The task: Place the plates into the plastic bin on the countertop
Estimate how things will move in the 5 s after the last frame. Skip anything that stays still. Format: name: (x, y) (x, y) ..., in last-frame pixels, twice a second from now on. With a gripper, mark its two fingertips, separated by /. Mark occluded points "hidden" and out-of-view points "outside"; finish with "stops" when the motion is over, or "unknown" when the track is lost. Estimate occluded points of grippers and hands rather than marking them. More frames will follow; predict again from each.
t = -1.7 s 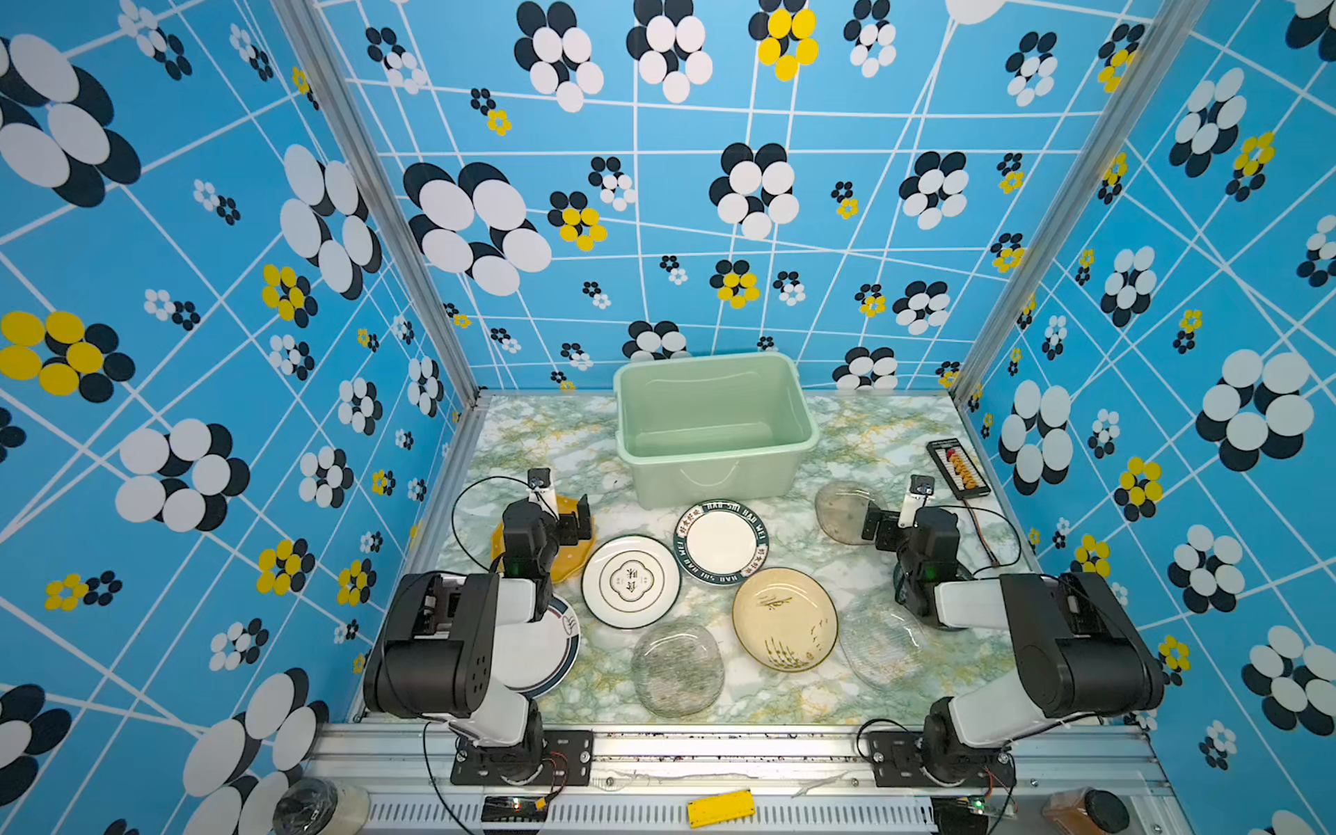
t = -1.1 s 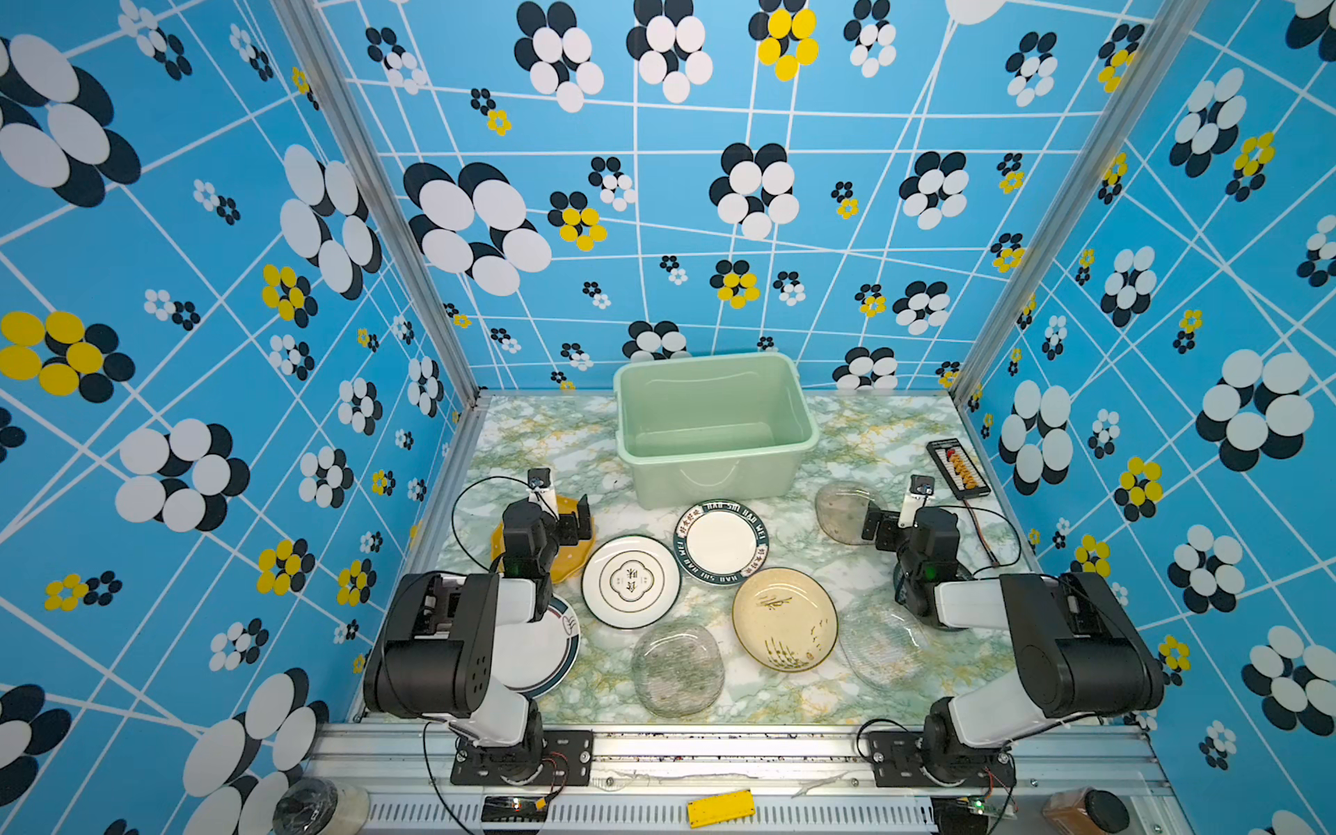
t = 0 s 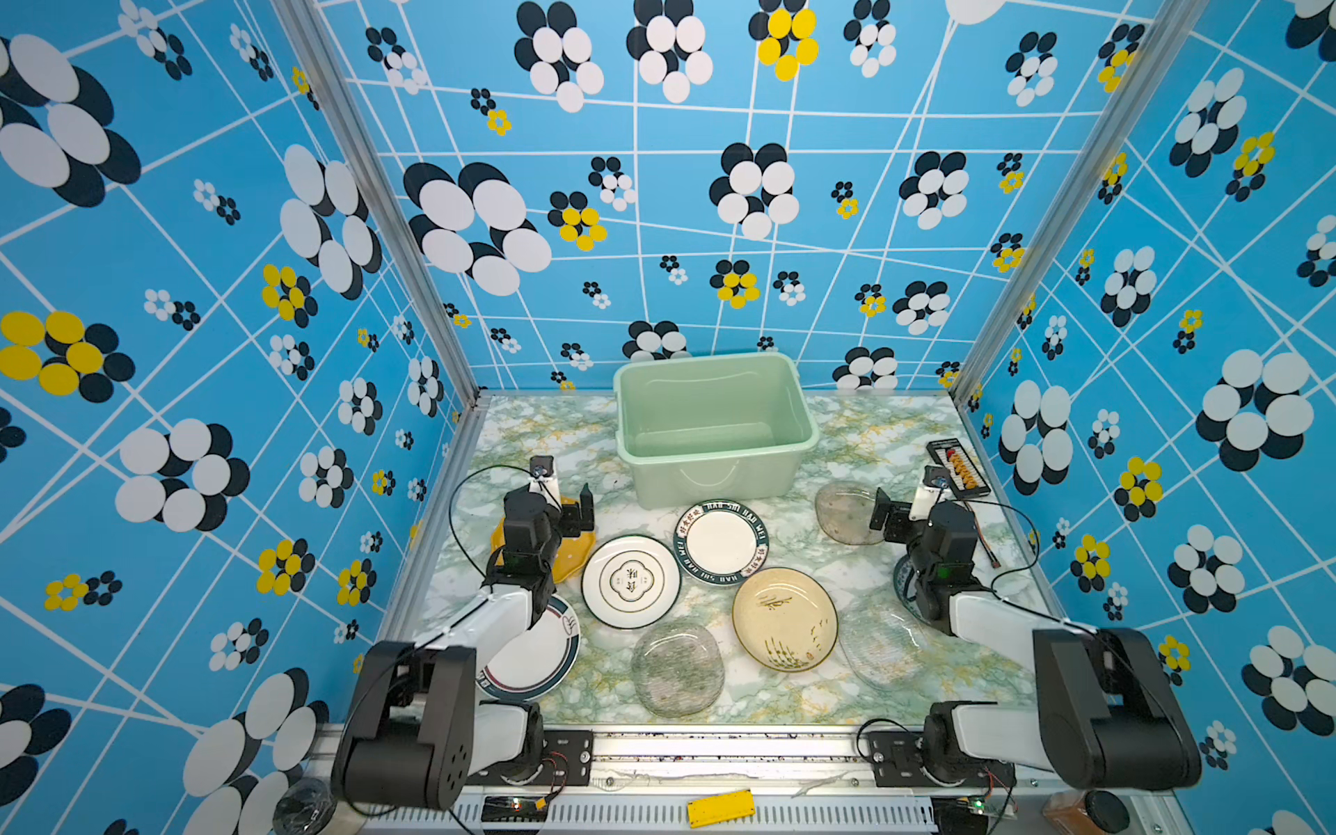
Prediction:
robot's left gripper: (533, 484)/(586, 485) (445, 492)/(498, 452) (512, 562)/(539, 510) (474, 566)/(512, 514) (473, 574)/(511, 525) (475, 574)/(506, 525) (478, 574)/(507, 526) (486, 566)/(515, 521) stops
robot's right gripper: (880, 490)/(933, 496) (965, 417)/(1005, 449) (852, 429)/(886, 456) (656, 490)/(704, 496) (567, 530)/(619, 527) (537, 537)/(586, 532) (547, 515)/(596, 521) (558, 520)/(602, 531) (553, 516)/(594, 531) stops

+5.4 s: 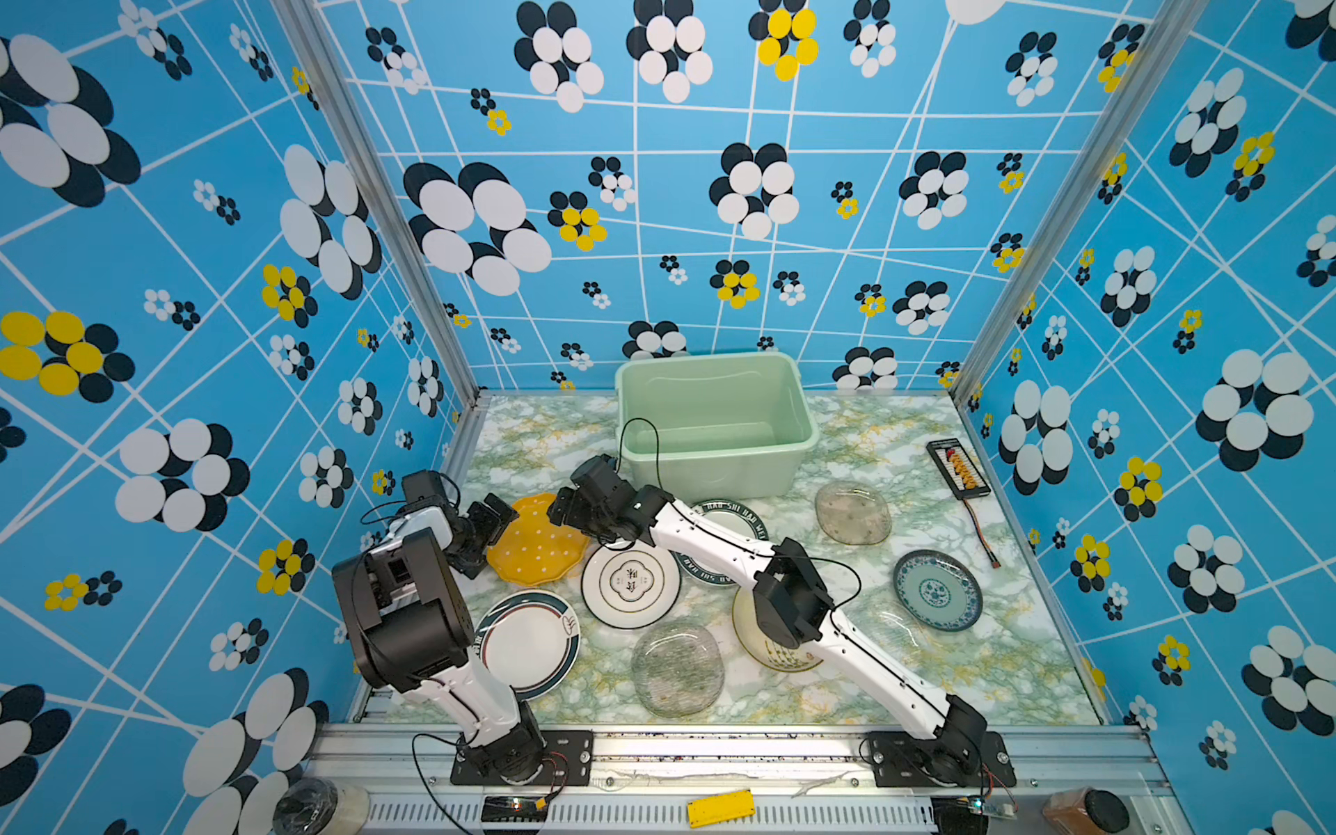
yellow dotted plate: (537, 536) (534, 537) (532, 539) (524, 526) (524, 520) (528, 520) (568, 486) (609, 452) (649, 417) (685, 395) (694, 391)
robot's left gripper: (492, 557)/(518, 515) (492, 556)/(518, 514) (490, 555)/(515, 514) (493, 554)/(517, 512) (497, 553)/(521, 512) (501, 553)/(524, 512) (497, 538)/(521, 496) (515, 509)/(538, 470) (564, 492)/(585, 459) (599, 491)/(623, 458) (620, 498)/(650, 466)
robot's right gripper: (548, 511)/(585, 525) (549, 517)/(582, 526) (550, 520)/(580, 528) (533, 512)/(559, 522) (527, 526)/(543, 532) (546, 533)/(555, 536) (564, 511)/(574, 514) (609, 454)/(619, 456) (678, 432)/(688, 434) (726, 382)/(735, 387) (717, 407)/(726, 410)

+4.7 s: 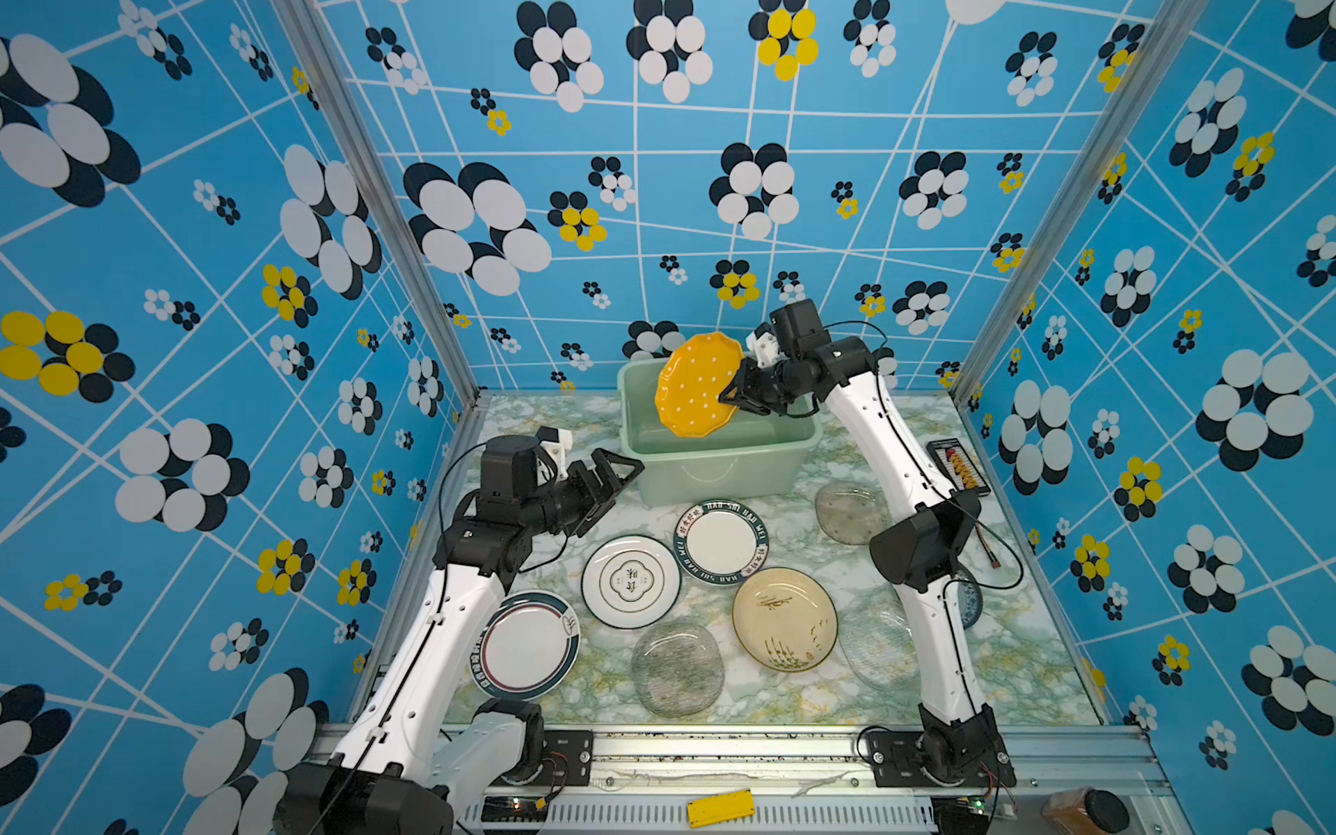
yellow dotted plate: (699, 386) (689, 395) (674, 413) (674, 424) (673, 430) (672, 430) (673, 433) (675, 441) stops
robot's left gripper: (615, 498)/(642, 465) (618, 507)/(650, 474) (614, 512)/(648, 479) (613, 511)/(648, 478) (613, 506)/(648, 473) (613, 509)/(648, 476) (613, 509)/(648, 476) (606, 515)/(642, 482) (597, 525)/(636, 491) (561, 531)/(605, 497) (550, 573)/(598, 541)
robot's right gripper: (721, 397)/(729, 401) (710, 404)/(718, 407) (696, 425)/(703, 428) (694, 439)/(702, 442) (694, 447)/(702, 449) (691, 445)/(700, 447) (690, 445)/(706, 449) (701, 452)/(721, 456) (709, 443)/(739, 445) (715, 387)/(753, 390) (740, 401)/(778, 409)

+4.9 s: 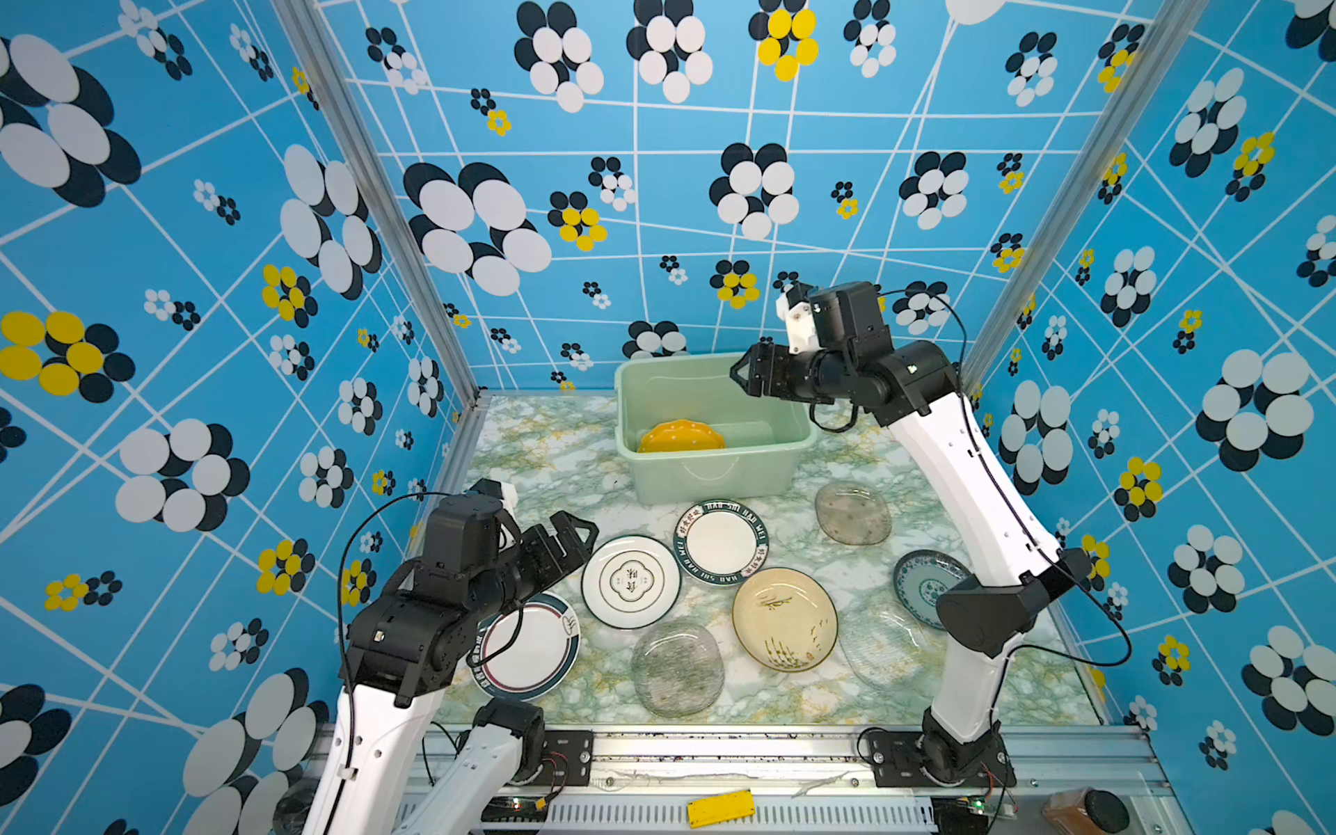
white plate with green and red rim: (524, 643) (524, 643) (524, 643) (524, 643) (524, 643) (524, 643) (521, 643) (514, 638) (511, 627) (524, 610) (565, 553)
robot's left gripper: (549, 562)/(596, 529) (558, 585)/(607, 554) (508, 645)/(560, 598) (473, 638)/(525, 583) (491, 615)/(535, 560) (493, 613)/(536, 558) (491, 608)/(534, 553) (490, 598)/(531, 541) (494, 599)/(533, 540) (488, 594)/(531, 538) (499, 588)/(546, 539)
robot's right gripper: (733, 373)/(772, 379) (749, 495)/(783, 508) (642, 521)/(671, 530) (582, 617)/(614, 630) (579, 631)/(605, 650) (565, 629)/(589, 648) (556, 632)/(576, 647) (560, 641)/(567, 647) (552, 639)/(554, 640) (559, 610)/(561, 610) (606, 561)/(607, 562)

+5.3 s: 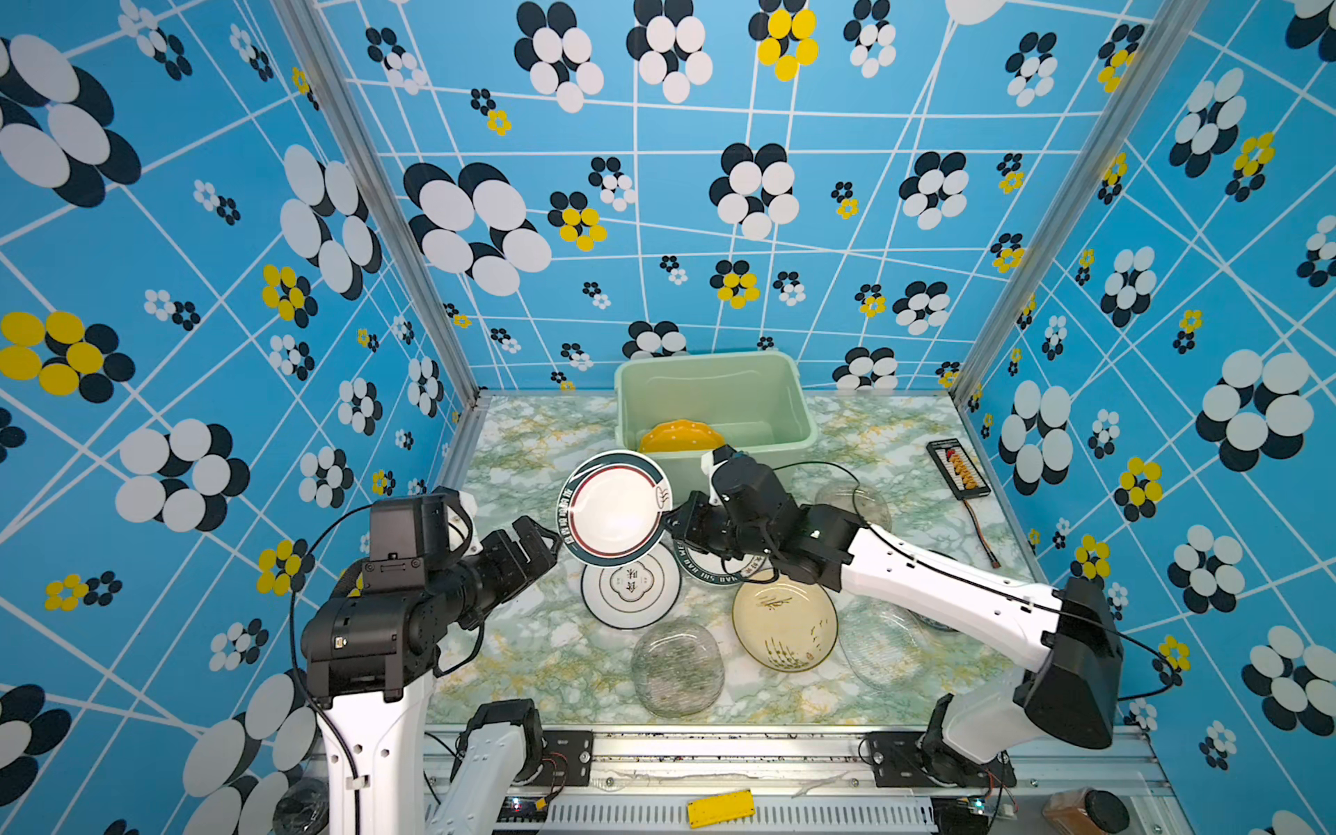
white plate with green and red rim: (614, 507) (672, 499) (668, 514) (666, 512) (664, 511) (666, 511) (670, 503) (691, 476) (691, 395) (678, 399) (678, 421)
robot's left gripper: (510, 579)/(561, 538) (581, 553)/(619, 527) (616, 519)/(633, 506) (631, 513)/(634, 511) (634, 522)/(636, 519) (636, 522)/(638, 519) (640, 517)/(643, 513) (613, 522)/(640, 495) (569, 481)/(611, 460) (584, 473)/(629, 450) (592, 473)/(638, 450)
robot's right gripper: (661, 520)/(663, 521) (726, 512)/(727, 513) (722, 525)/(723, 526) (719, 520)/(720, 521) (709, 512)/(719, 518) (703, 512)/(708, 514) (705, 499)/(706, 501) (726, 474)/(727, 476) (728, 390)/(730, 391) (705, 391)/(707, 393) (705, 418)/(707, 419)

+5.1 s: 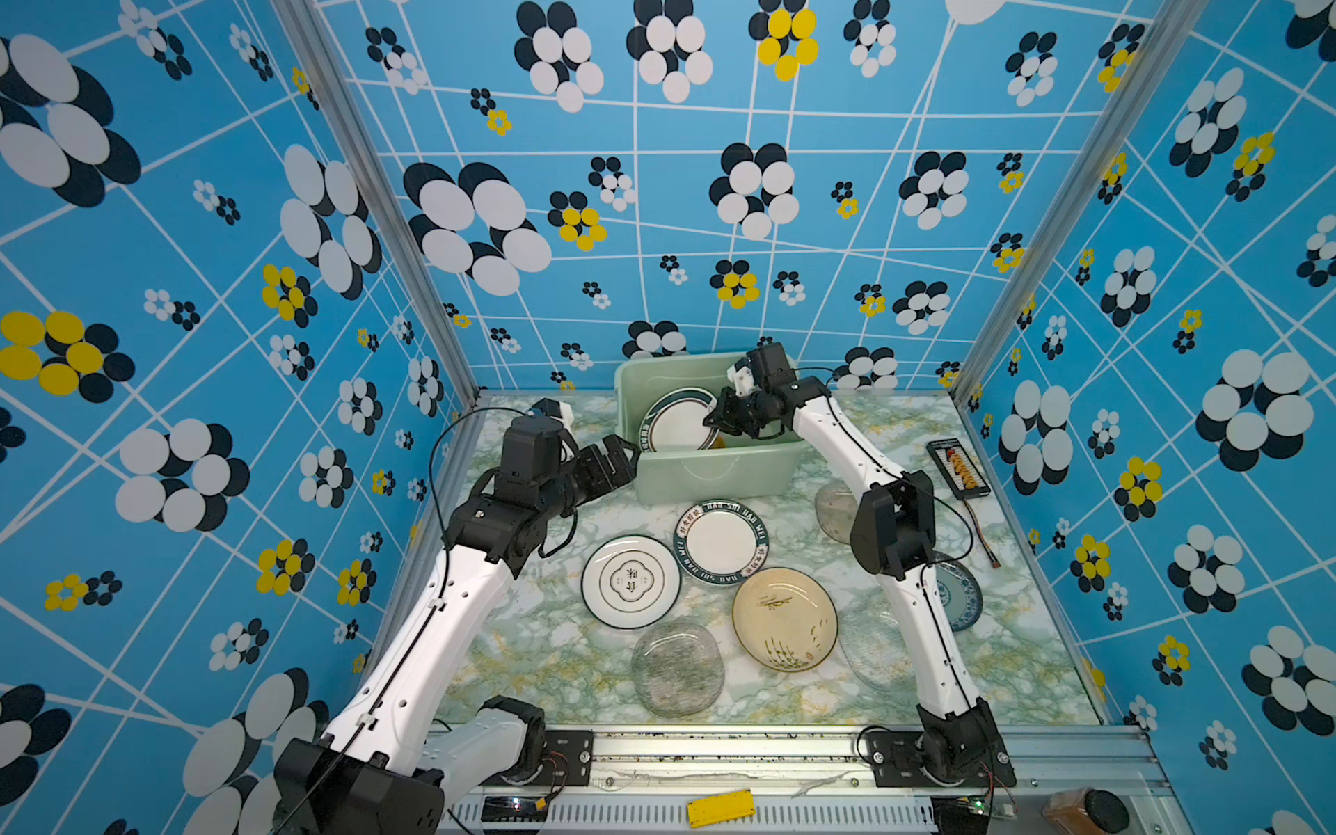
robot's left gripper: (593, 472)/(638, 450) (597, 472)/(642, 449) (598, 473)/(643, 450) (597, 477)/(640, 450) (597, 478)/(637, 447) (593, 477)/(632, 446) (598, 499)/(642, 482) (629, 533)/(676, 524) (616, 553)/(664, 540) (650, 546)/(692, 539) (668, 536)/(709, 535)
robot's right gripper: (705, 421)/(707, 422) (705, 429)/(707, 430) (705, 435)/(710, 438) (708, 443)/(721, 447) (707, 450)/(731, 453) (706, 428)/(746, 429) (740, 379)/(784, 384) (767, 486)/(800, 502) (755, 503)/(786, 524) (760, 519)/(788, 547) (753, 523)/(778, 552)

